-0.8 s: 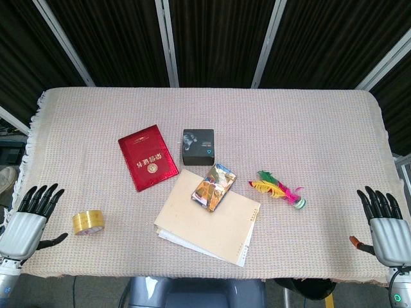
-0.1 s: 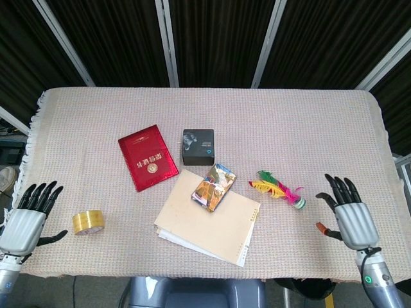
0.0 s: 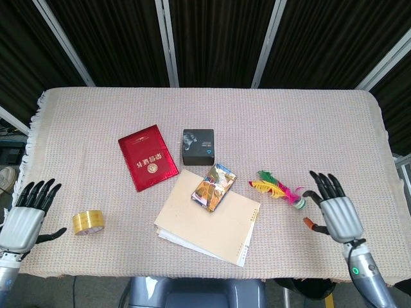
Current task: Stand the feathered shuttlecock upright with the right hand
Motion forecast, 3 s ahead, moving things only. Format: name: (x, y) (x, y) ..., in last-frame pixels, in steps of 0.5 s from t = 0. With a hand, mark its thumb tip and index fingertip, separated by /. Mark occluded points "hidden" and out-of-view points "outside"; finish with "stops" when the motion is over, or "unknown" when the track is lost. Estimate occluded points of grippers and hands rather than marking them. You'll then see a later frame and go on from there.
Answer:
colorful feathered shuttlecock: (278, 190) (278, 190) (278, 190) (279, 190) (292, 186) (314, 195) (314, 201)
left robot hand: (66, 228)/(61, 184) (62, 223)/(55, 178) (61, 219)/(53, 176) (60, 217)/(52, 174) (62, 220)/(54, 176) (66, 223)/(60, 179) (67, 224)/(61, 180)
right robot hand: (304, 218)/(302, 196) (277, 209)/(272, 186) (270, 202)/(265, 179) (268, 196)/(262, 174) (292, 194)/(287, 173) (321, 209)/(320, 189) (335, 220)/(344, 184)

